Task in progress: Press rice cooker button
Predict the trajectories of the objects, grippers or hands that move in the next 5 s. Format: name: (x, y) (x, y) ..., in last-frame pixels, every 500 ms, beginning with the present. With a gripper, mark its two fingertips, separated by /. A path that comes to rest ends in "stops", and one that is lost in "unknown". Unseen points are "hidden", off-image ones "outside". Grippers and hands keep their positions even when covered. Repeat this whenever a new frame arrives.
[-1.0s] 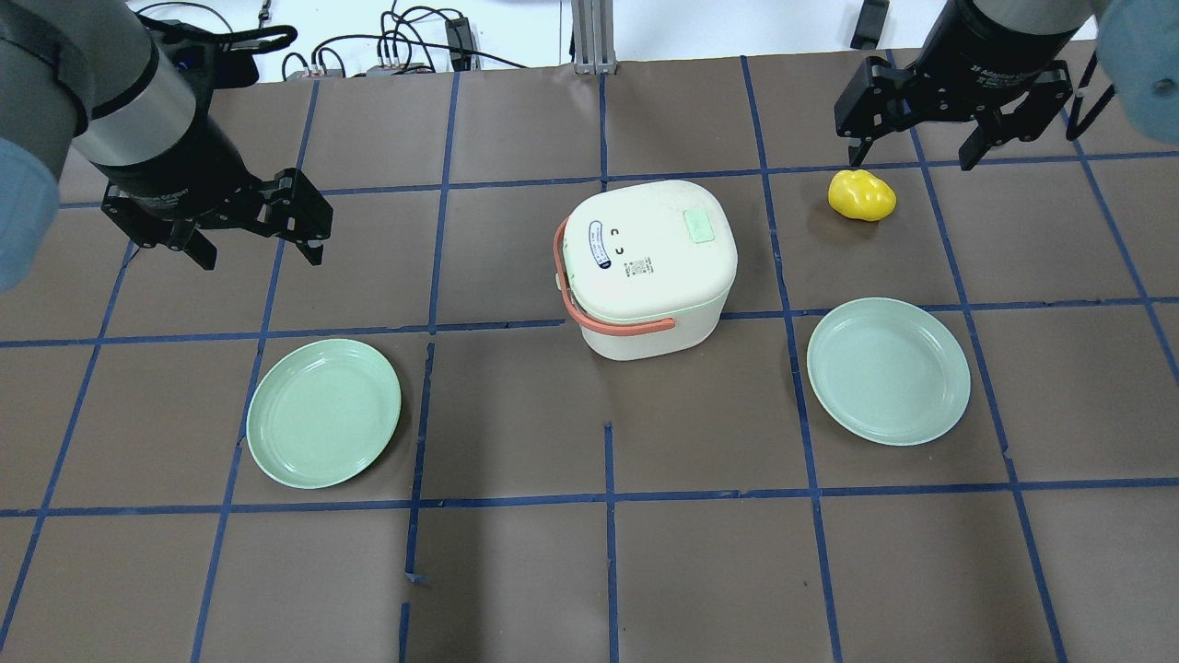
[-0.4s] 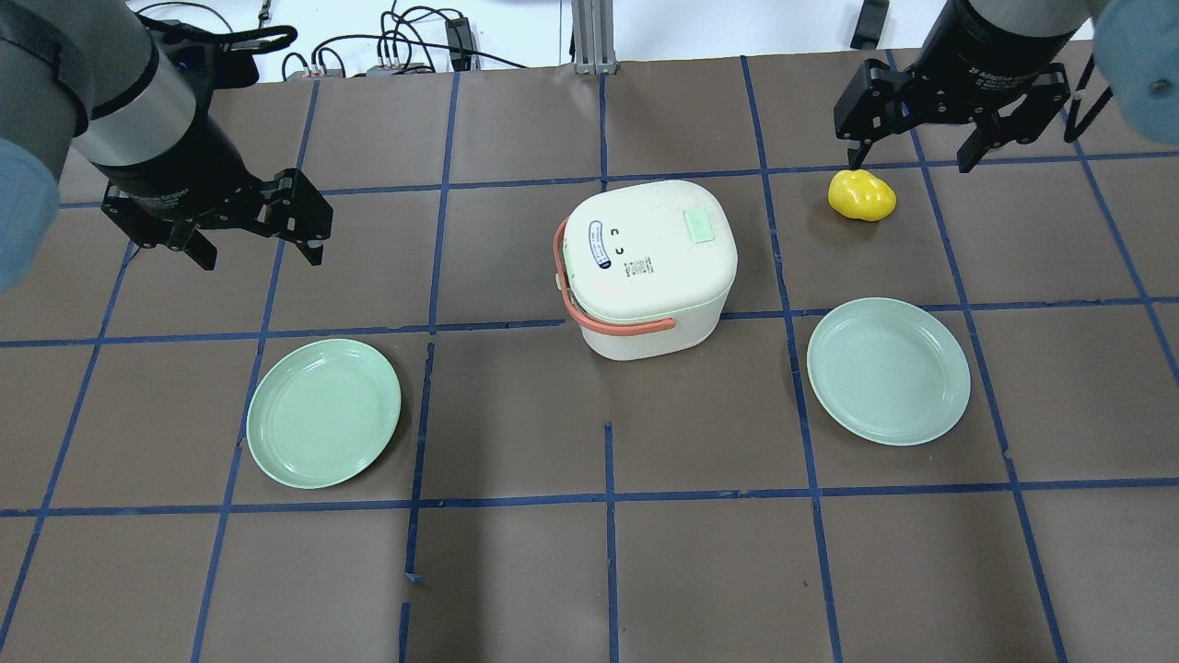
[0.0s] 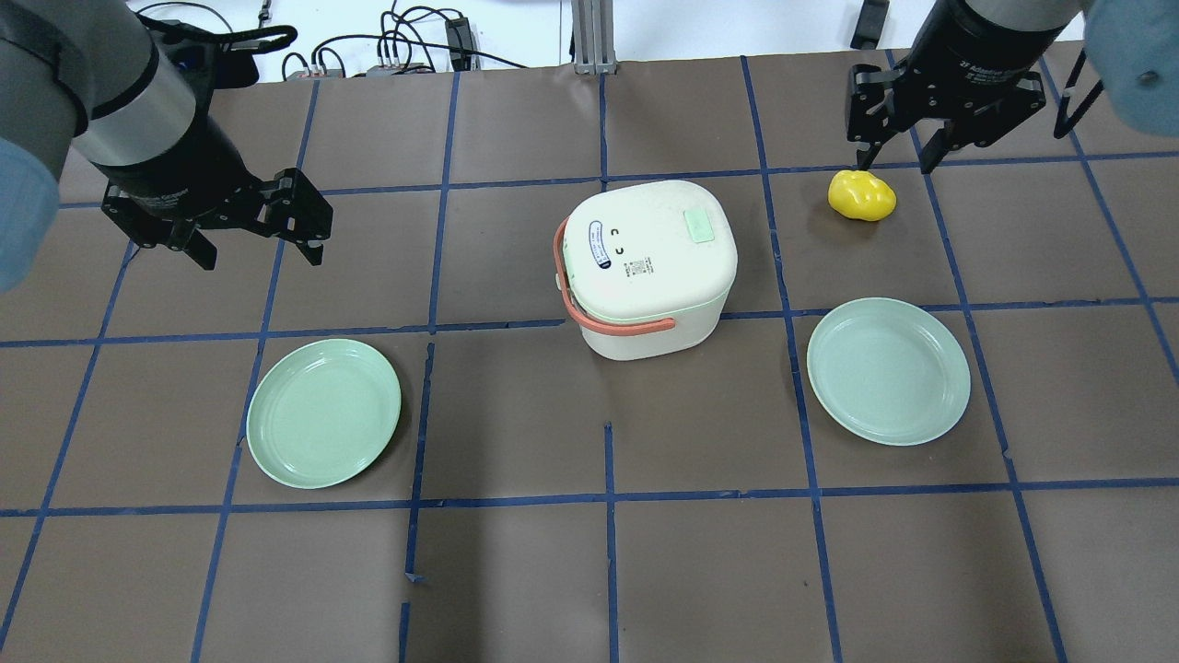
robot's right gripper: (860, 161)/(927, 164) (814, 167)/(816, 167) (740, 163)/(741, 163) (709, 167)/(710, 167) (708, 181)/(708, 181) (706, 199)/(706, 199) (702, 205)/(703, 205) (703, 215)/(703, 215) stops

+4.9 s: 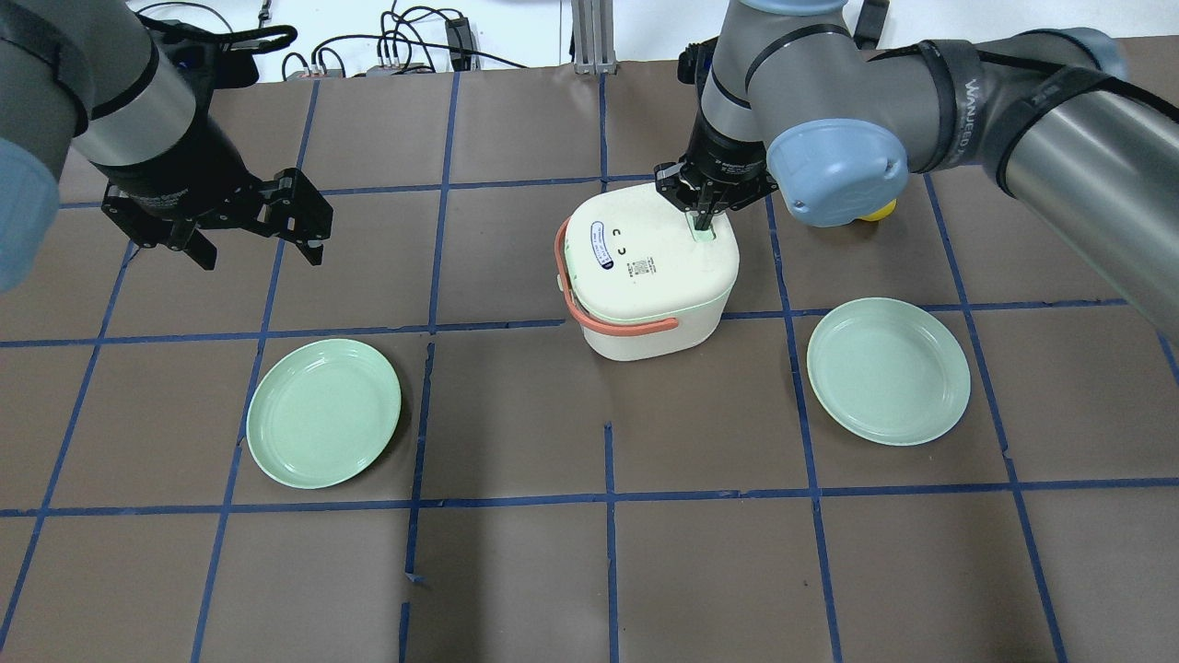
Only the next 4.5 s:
robot's right gripper: (702, 221)/(702, 221) (702, 213)/(707, 213) (690, 192)/(754, 190) (721, 136)/(818, 136) (805, 111)/(908, 117) (813, 111)/(913, 118) (816, 112)/(916, 116) (818, 119)/(917, 122) (819, 139)/(918, 143) (822, 175)/(920, 179)

